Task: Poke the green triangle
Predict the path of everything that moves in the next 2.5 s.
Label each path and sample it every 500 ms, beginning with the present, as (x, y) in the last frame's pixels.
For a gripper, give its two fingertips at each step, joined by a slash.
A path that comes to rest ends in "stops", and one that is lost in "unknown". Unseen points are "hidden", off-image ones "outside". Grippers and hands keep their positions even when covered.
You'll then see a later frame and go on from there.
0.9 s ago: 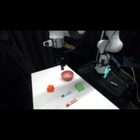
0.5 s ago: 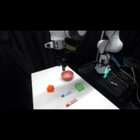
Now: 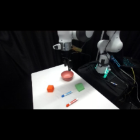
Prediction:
black robot gripper: (69, 71)/(65, 66) (74, 73)/(71, 70) (77, 76)/(75, 74) (78, 80)/(78, 79) (80, 84)/(79, 84) (79, 86)/(79, 85)

